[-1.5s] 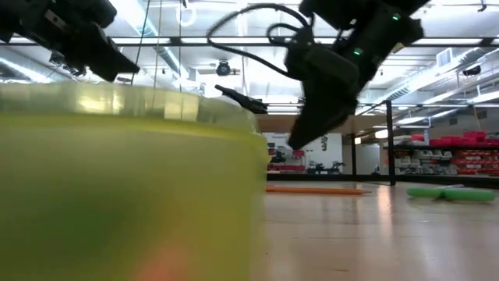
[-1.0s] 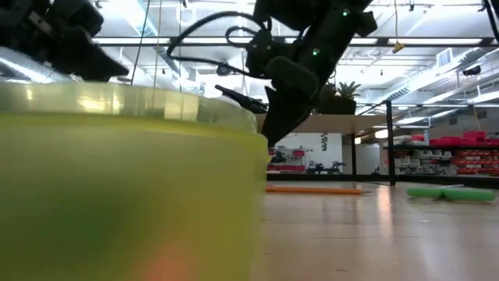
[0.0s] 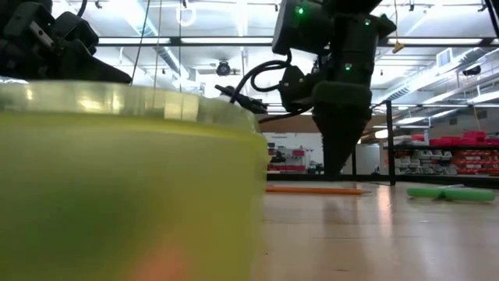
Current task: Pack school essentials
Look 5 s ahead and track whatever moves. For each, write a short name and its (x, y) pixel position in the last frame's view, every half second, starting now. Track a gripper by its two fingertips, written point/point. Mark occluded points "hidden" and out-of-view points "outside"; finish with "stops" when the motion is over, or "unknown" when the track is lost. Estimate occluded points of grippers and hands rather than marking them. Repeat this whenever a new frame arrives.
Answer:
orange pencil: (313, 190) (313, 190) (313, 190) (313, 190) (313, 190) (313, 190) (313, 190) (314, 188) (315, 181) (308, 162) (282, 130)
robot's right gripper: (327, 179)/(330, 179) (304, 184)/(305, 182) (292, 185)/(292, 184) (288, 186)/(288, 185) (284, 190)/(284, 189) (288, 196)/(288, 196) (289, 198)/(289, 197) (285, 186)/(285, 186) (288, 185)/(288, 185) (280, 157)/(280, 157) (236, 116)/(238, 119)

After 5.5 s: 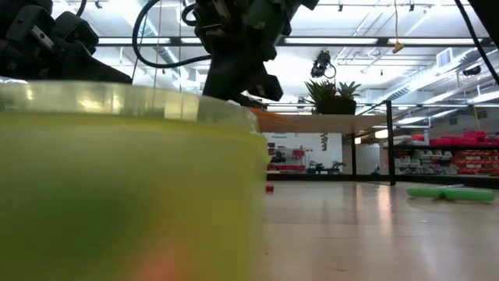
orange pencil: (251, 113) (220, 90) (187, 67) (155, 43) (133, 25) (175, 89) (212, 105) hidden hidden hidden hidden
robot's right gripper: (206, 97)/(210, 101) (190, 82)/(195, 88) (194, 62)/(200, 68) (178, 55)/(185, 63) (159, 43)/(169, 54) (197, 73)/(207, 81) (201, 79)/(211, 87) (182, 106)/(196, 117) (181, 109)/(196, 120) (155, 90)/(170, 101) (174, 70)/(189, 81)

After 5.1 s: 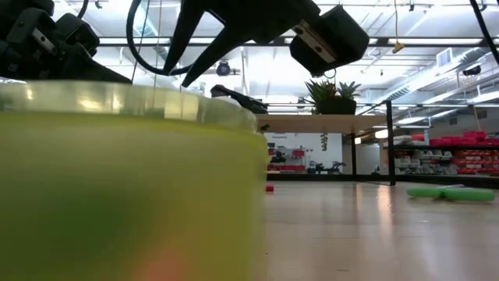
yellow translucent plastic container: (129, 184) (140, 185) (151, 187) (162, 188) (171, 190) (180, 192) stops
robot's right gripper: (175, 70)/(190, 81) (188, 136)/(206, 145) (182, 132)/(201, 141) (227, 150)/(245, 157) (230, 181)/(248, 187) (208, 168)/(248, 183) (202, 117)/(244, 138) (230, 141)/(246, 147) (241, 156)/(245, 154) (261, 131)/(263, 131) (291, 89)/(292, 93)

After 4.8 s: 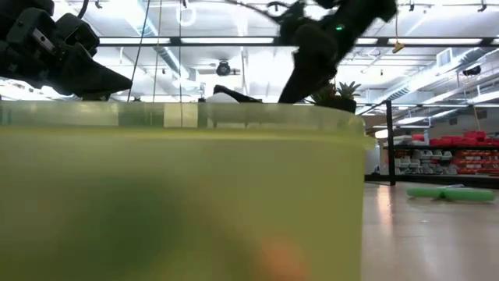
robot's left gripper: (132, 85)/(130, 83) (139, 71)/(138, 68) (144, 101)/(145, 96) (104, 125)/(104, 123) (82, 146)/(73, 148) (105, 149)/(88, 153) (120, 149)/(76, 154) (108, 167)/(50, 168) (119, 176)/(63, 178) (126, 180)/(72, 181) (124, 185)/(67, 185)
robot's right gripper: (279, 103)/(281, 105) (308, 93)/(308, 98) stops

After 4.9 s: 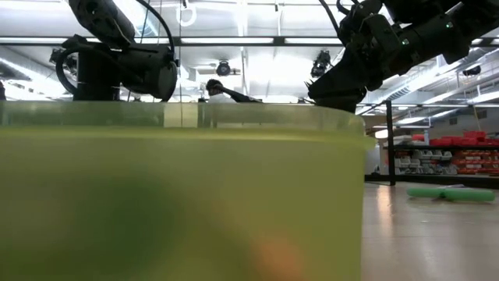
white paper notepad: hidden hidden hidden hidden hidden hidden hidden (165, 75) (228, 44) (232, 60) (221, 86)
robot's left gripper: (124, 185)/(68, 184) (123, 186)/(66, 186) (122, 186)/(65, 187) (121, 186)/(66, 187) (115, 185)/(69, 186) (113, 177)/(71, 178) (151, 143)/(111, 147) (196, 80)/(148, 102) (259, 46)/(206, 66) (262, 74)/(264, 34) (230, 118)/(231, 79)

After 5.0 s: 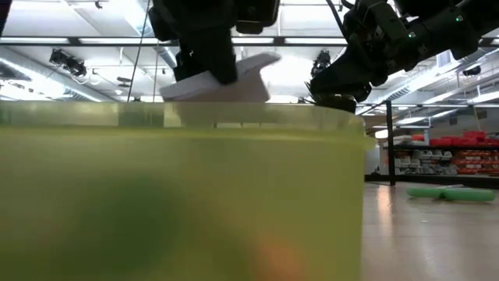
robot's left gripper: (230, 118)/(231, 79) (211, 158)/(208, 149) (209, 163)/(203, 154) (206, 163)/(197, 152) (197, 164)/(182, 151) (189, 164)/(163, 151) (179, 152)/(148, 137) (188, 146)/(160, 130) (189, 143)/(156, 122) (197, 143)/(170, 123) (211, 143)/(190, 125)
robot's right gripper: (309, 84)/(309, 90) (310, 85)/(310, 91) (310, 85)/(310, 91) (310, 85)/(310, 91) (310, 85)/(310, 91) (310, 85)/(310, 91) (310, 85)/(310, 91) (310, 85)/(310, 91) (309, 74)/(308, 82) (304, 106)/(302, 115) (257, 98)/(257, 109)

